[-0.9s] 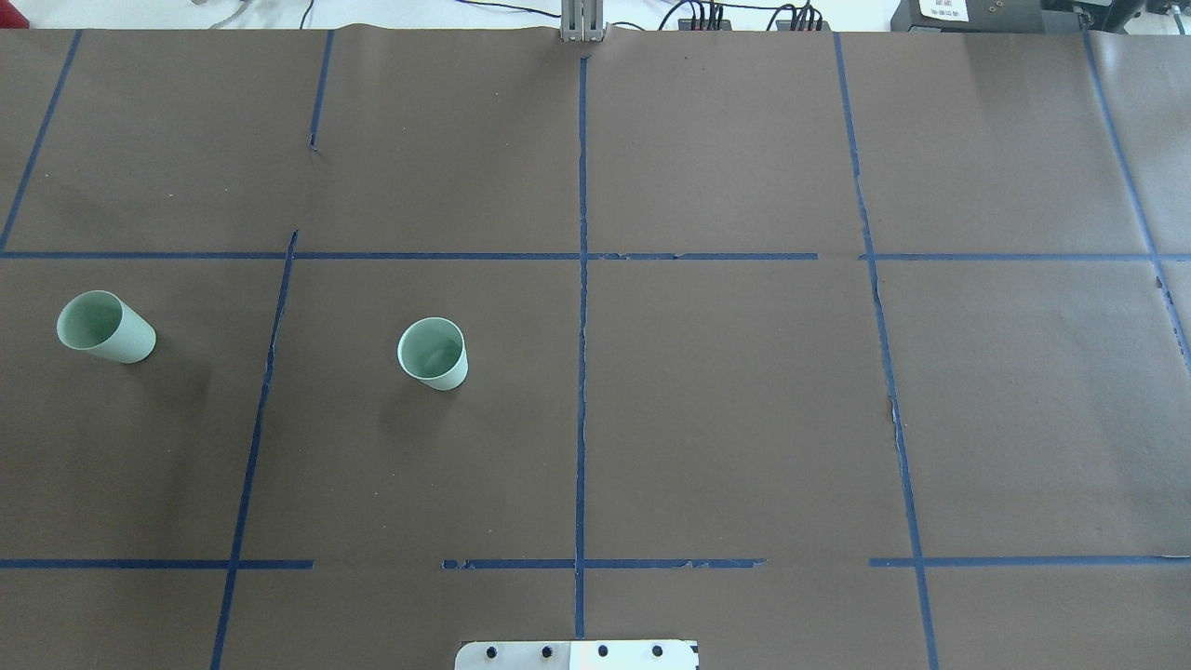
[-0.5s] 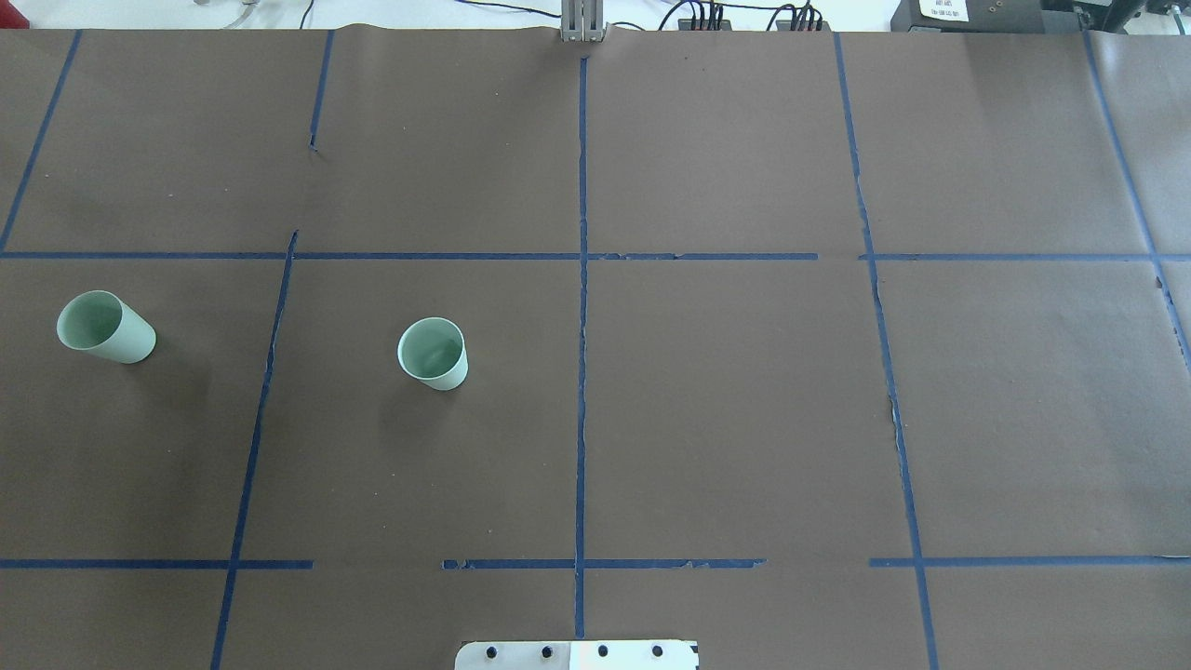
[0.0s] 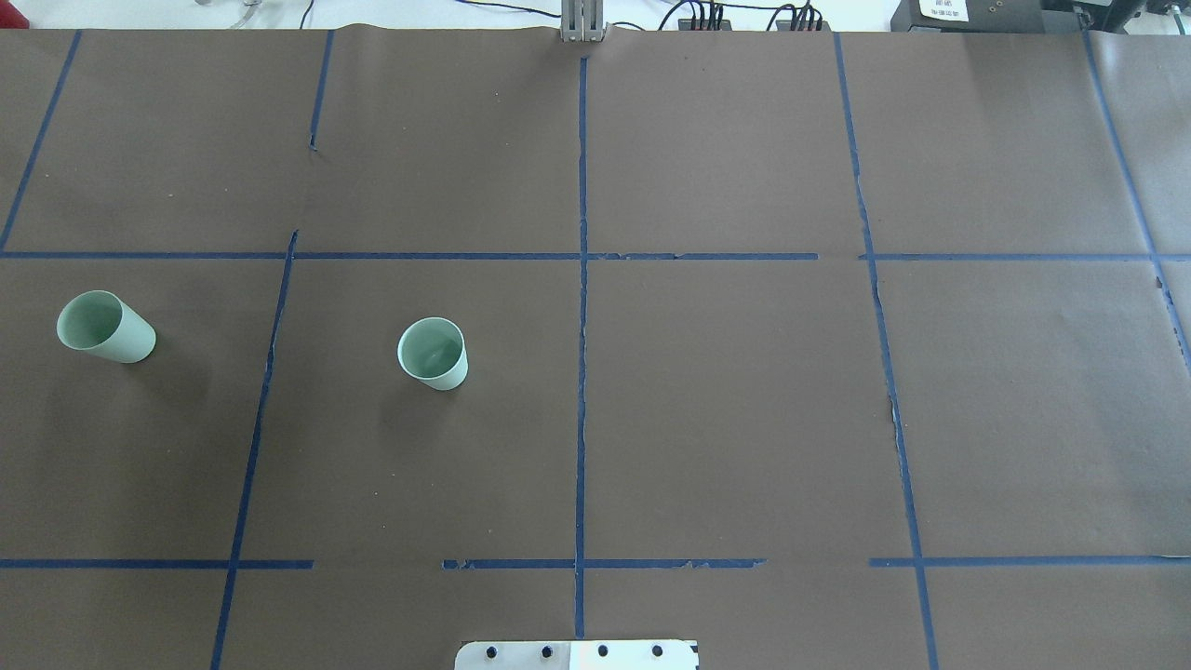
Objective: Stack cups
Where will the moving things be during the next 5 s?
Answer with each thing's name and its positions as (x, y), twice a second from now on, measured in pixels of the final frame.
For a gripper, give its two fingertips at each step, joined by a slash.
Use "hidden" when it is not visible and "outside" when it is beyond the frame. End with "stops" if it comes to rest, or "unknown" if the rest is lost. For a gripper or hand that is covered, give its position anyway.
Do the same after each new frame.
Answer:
pale green cup: (108, 328) (108, 328) (108, 328) (108, 328) (108, 328) (103, 320) (95, 308) (88, 296) (89, 270) (188, 228) (363, 300)
black robot gripper: outside outside (35, 301)/(0, 314) (57, 307)/(0, 318) (83, 310)/(16, 320) (84, 308)/(26, 316) (72, 303)/(35, 311) (61, 299)/(44, 305) (63, 276)/(51, 282) (159, 238)/(148, 246) (337, 311)/(326, 320)

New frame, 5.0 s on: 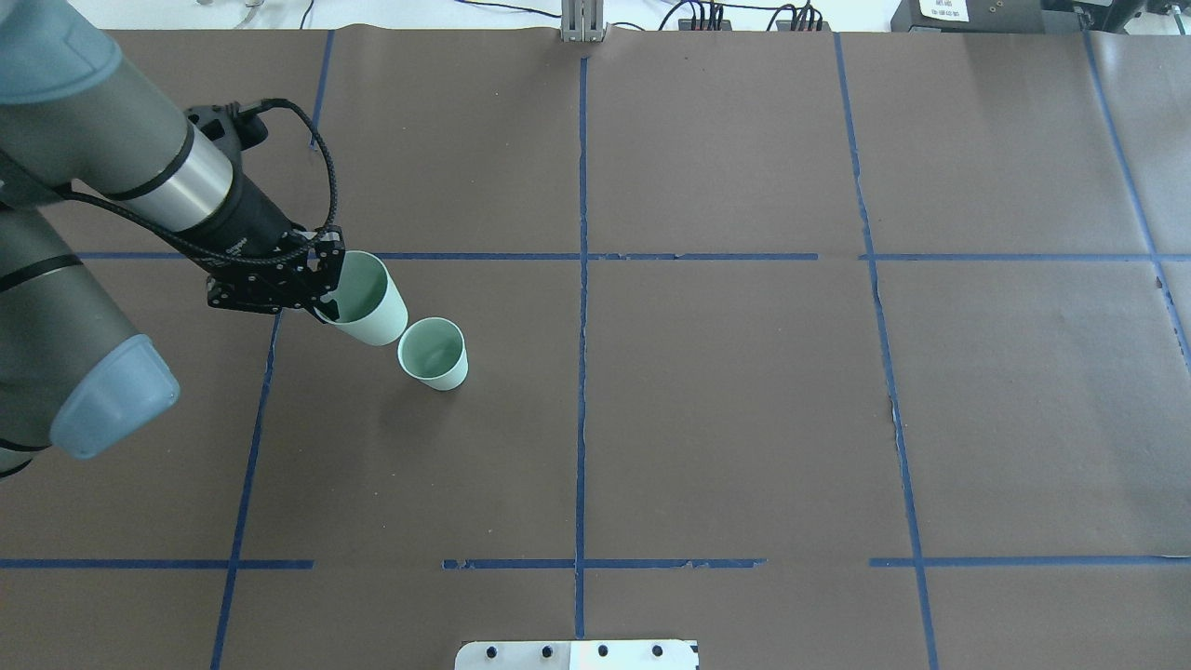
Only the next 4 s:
pale green cup: (363, 300) (404, 321) (414, 328) (421, 337) (428, 345) stops
black robot gripper: (337, 311)/(326, 320) (378, 334)/(367, 344) (380, 336)/(366, 345) (298, 298)/(260, 303) (216, 259)/(154, 261) (80, 224)/(23, 224) outside outside outside

